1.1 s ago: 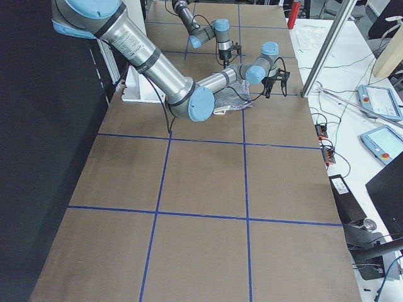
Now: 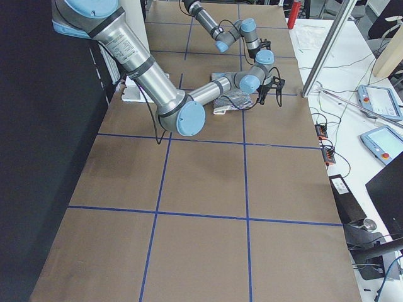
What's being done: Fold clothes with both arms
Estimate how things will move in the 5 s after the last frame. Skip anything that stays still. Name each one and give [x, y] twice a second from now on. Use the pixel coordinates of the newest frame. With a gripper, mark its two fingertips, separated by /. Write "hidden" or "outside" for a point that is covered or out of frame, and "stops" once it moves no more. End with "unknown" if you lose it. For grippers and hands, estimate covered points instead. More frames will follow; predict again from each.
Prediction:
robot's left gripper: [260, 75]/[260, 75] [261, 63]/[261, 63] [250, 36]/[250, 36] [243, 12]/[243, 12] outside/[236, 0] outside outside outside outside outside outside
robot's right gripper: [262, 104]/[262, 104] [260, 111]/[260, 111] [260, 138]/[260, 138] [253, 175]/[253, 175] [242, 194]/[242, 197] [232, 188]/[234, 203] [224, 186]/[227, 207] [221, 181]/[224, 202] [221, 184]/[223, 205] stops

